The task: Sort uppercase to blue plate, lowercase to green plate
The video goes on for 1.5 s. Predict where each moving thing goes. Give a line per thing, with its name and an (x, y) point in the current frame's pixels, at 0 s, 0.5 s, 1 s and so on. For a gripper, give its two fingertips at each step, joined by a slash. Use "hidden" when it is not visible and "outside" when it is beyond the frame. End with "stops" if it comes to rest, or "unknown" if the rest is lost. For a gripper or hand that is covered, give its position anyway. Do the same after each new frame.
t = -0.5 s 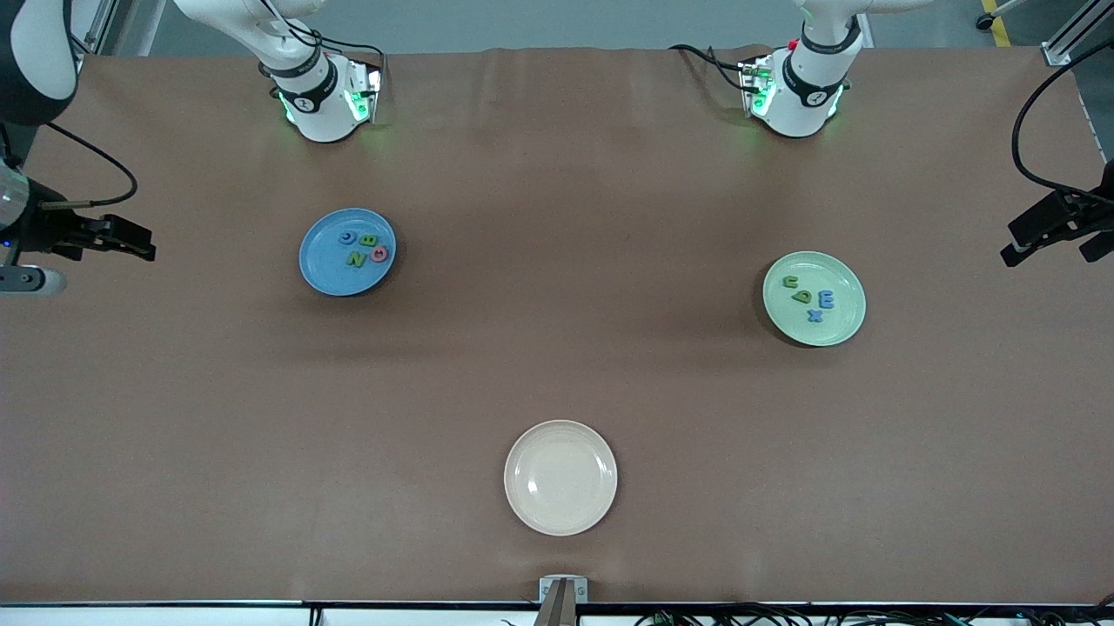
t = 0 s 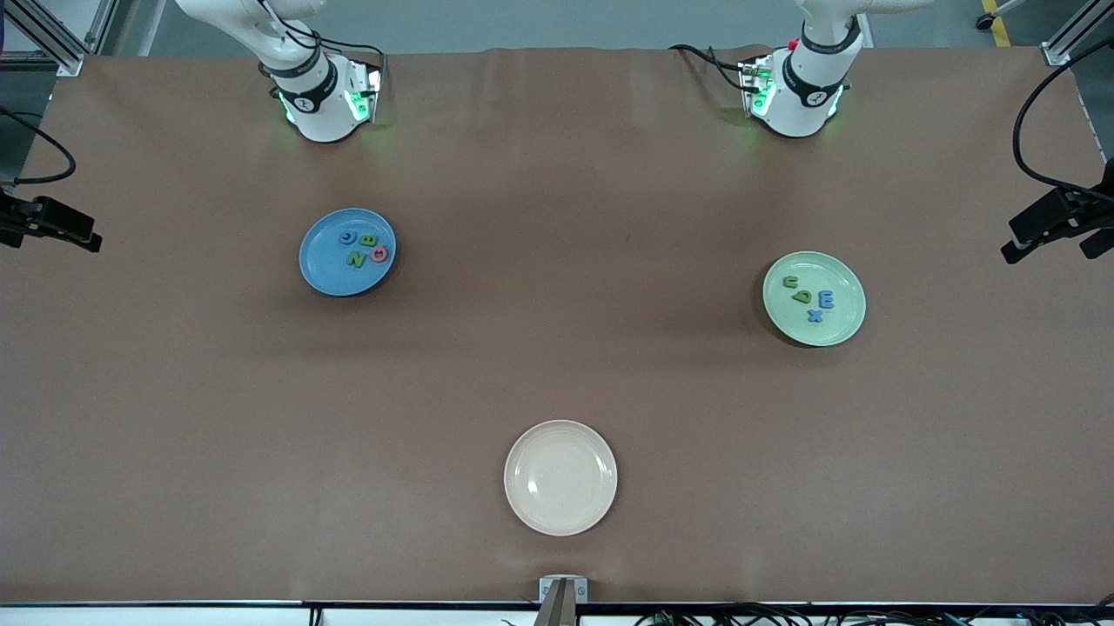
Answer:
robot's right gripper: (23, 241)/(97, 245) outside/(76, 232) outside/(63, 218) outside/(71, 210)

